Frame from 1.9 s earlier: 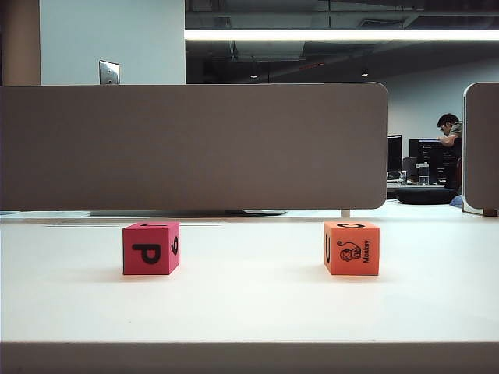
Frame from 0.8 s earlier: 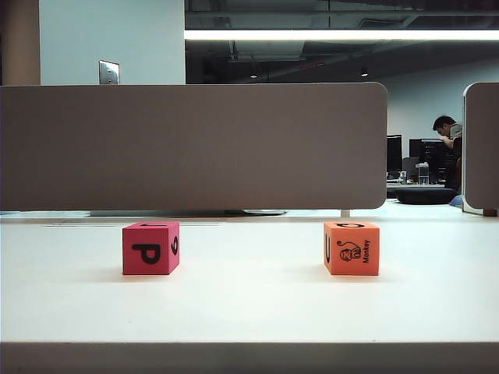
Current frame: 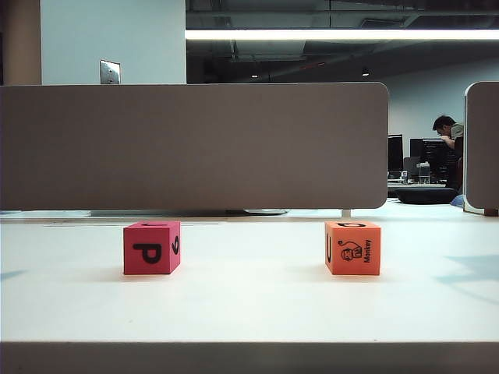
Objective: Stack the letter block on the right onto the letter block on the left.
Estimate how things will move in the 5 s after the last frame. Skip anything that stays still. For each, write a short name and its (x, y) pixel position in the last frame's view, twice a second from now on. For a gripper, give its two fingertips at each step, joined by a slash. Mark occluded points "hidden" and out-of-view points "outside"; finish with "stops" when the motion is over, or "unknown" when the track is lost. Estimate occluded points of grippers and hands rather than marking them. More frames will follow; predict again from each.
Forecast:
orange letter block: (352, 249) (352, 249) (352, 249) (352, 249) (352, 249) (352, 249) (352, 249) (344, 234) (251, 135) (196, 151) (168, 175)
robot's left gripper: outside (55, 4)/(55, 4) outside outside outside outside outside outside outside stops
robot's right gripper: outside (402, 42)/(403, 42) (389, 118)/(396, 119) (323, 165)/(390, 179) (323, 209)/(390, 213) (318, 223)/(385, 226) (319, 246)/(383, 250) (327, 236)/(364, 238) (245, 122)/(277, 129) (161, 168)/(194, 169) (156, 174)/(184, 172)

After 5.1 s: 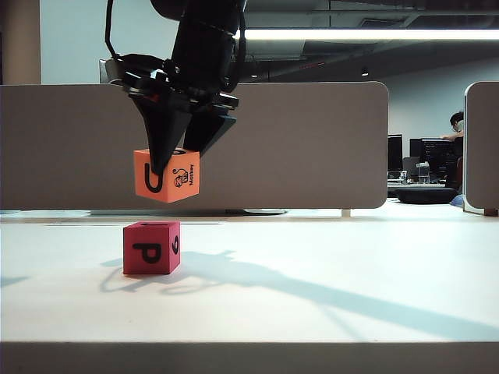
orange letter block: (167, 175) (155, 196) (150, 203) stops
robot's left gripper: outside outside outside outside (10, 47)/(10, 47) (3, 140)/(3, 140) (6, 157)/(6, 157) (12, 153)/(12, 153) outside (18, 157)/(18, 157) (11, 157)/(11, 157)
robot's right gripper: (156, 175)/(183, 171) (140, 203)/(165, 198) (131, 203)/(179, 197) (282, 31)/(282, 31) outside (461, 85)/(462, 85) (489, 72)/(490, 73) outside outside outside outside

